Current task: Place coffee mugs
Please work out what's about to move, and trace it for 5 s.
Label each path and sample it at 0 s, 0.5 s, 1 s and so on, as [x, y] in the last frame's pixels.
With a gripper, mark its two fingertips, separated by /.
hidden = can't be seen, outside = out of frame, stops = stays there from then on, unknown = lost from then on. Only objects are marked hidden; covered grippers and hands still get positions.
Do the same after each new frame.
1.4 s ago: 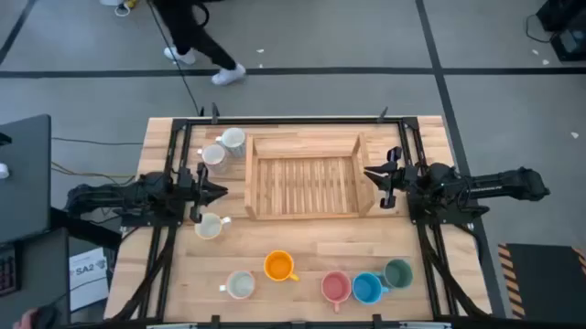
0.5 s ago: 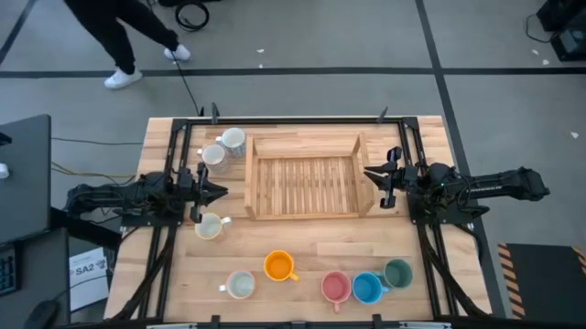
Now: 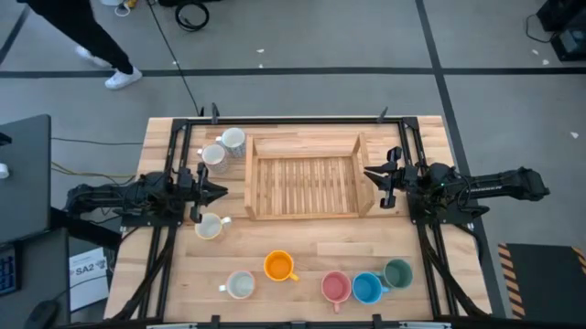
robot's right gripper: [363, 171]/[364, 167] [363, 171]/[364, 167] [364, 170]/[365, 166] [369, 164]/[370, 160] [374, 155]/[375, 143] [383, 169]/[379, 158] [382, 206]/[377, 199] [388, 250]/[386, 244] [398, 266]/[399, 256] [395, 266]/[397, 253] [394, 265]/[395, 252]

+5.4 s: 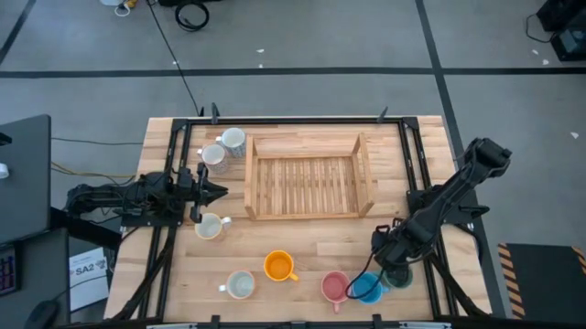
green mug: [396, 273] [396, 273] [396, 271] [397, 266] [403, 269] [376, 236] [351, 199] [335, 163] [323, 144] [328, 150] [334, 151]
robot's right gripper: [394, 264]/[395, 251] [395, 263]/[396, 254] [396, 259]/[396, 257] [401, 257]/[401, 255] [409, 259]/[409, 257] [393, 250]/[393, 249] [359, 191]/[360, 190] [340, 151]/[341, 150] [332, 140]/[334, 139] [335, 147]/[336, 146] [340, 144]/[341, 143]

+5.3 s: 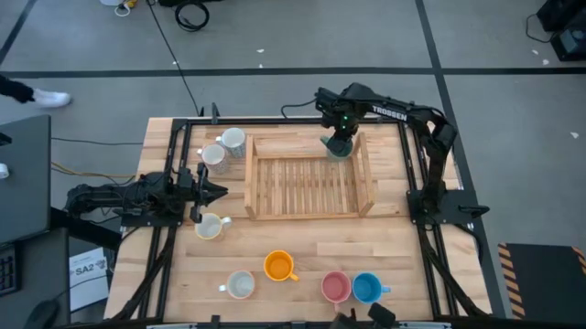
green mug: [338, 148] [342, 155] [343, 158] [344, 162] [344, 162] [344, 162] [344, 162] [344, 162] [344, 162] [344, 162] hidden
robot's right gripper: [344, 141]/[345, 140] [348, 148]/[348, 147] [346, 150]/[347, 148] [348, 155]/[348, 153] [347, 154]/[347, 151] [346, 154]/[347, 151] [345, 156]/[348, 149] [346, 156]/[348, 148] [347, 149]/[350, 140] [336, 150]/[339, 141] [338, 196]/[339, 186]

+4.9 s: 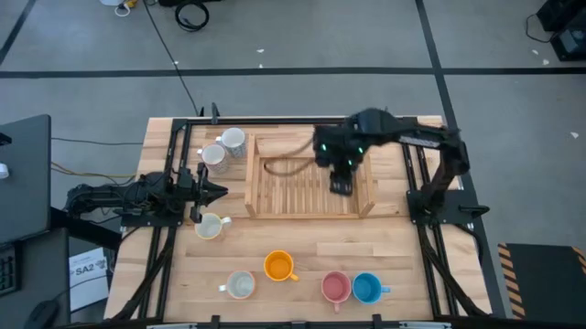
blue mug: [367, 288] [367, 288] [367, 288] [367, 288] [367, 288] [367, 288] [368, 289] [368, 289] [367, 287] [364, 271] [348, 240]
robot's right gripper: [335, 185]/[336, 175] [353, 235]/[355, 223] [368, 261]/[370, 249] [364, 277]/[362, 265] [361, 281]/[355, 270] [363, 284]/[357, 273] [364, 284]/[358, 274] [361, 280]/[360, 277] [363, 277]/[362, 275] [367, 261]/[367, 259] [350, 226]/[351, 225]

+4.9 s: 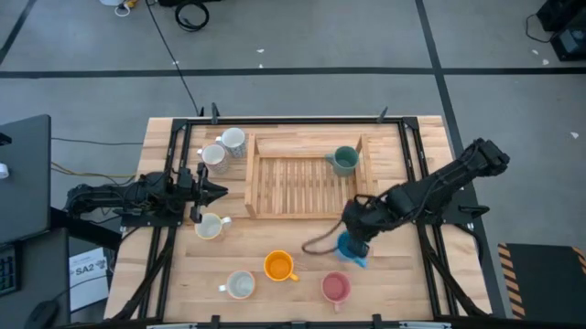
blue mug: [352, 247] [335, 212] [340, 196] [343, 196] [344, 196] stops
robot's left gripper: [228, 190]/[228, 193] [228, 190]/[228, 193] [229, 190]/[228, 193] [229, 190]/[228, 193] [229, 190]/[228, 193] [229, 190]/[228, 193] [229, 190]/[228, 193] [229, 190]/[228, 193] [229, 190]/[228, 193] [229, 190]/[228, 193] [220, 171]/[220, 174]
robot's right gripper: [354, 235]/[355, 233] [343, 201]/[344, 200] [346, 184]/[347, 183] [349, 186]/[350, 185] [349, 187]/[351, 185] [350, 187]/[351, 185] [349, 188]/[353, 184] [348, 186]/[353, 181] [349, 183]/[354, 177] [350, 181]/[354, 176] [353, 173]/[357, 168]

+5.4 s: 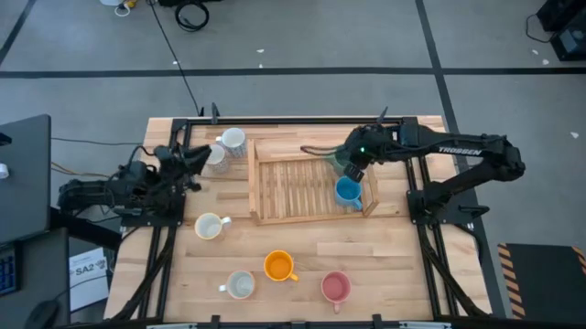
white mug with blue-grey pattern: [233, 143] [233, 143] [233, 143] [233, 143] [233, 143] [233, 143] [233, 143] [233, 143] [235, 135] [239, 114] [242, 102]
robot's left gripper: [210, 144]/[212, 148] [196, 112]/[204, 116] [207, 106]/[216, 109] [218, 111]/[226, 113] [220, 119]/[227, 120] [221, 131]/[228, 132] [224, 137]/[231, 138] [225, 137]/[230, 138] [228, 136]/[229, 136] [230, 122]/[231, 123] [238, 80]/[240, 81]
robot's right gripper: [349, 157]/[353, 151] [337, 149]/[340, 143] stops

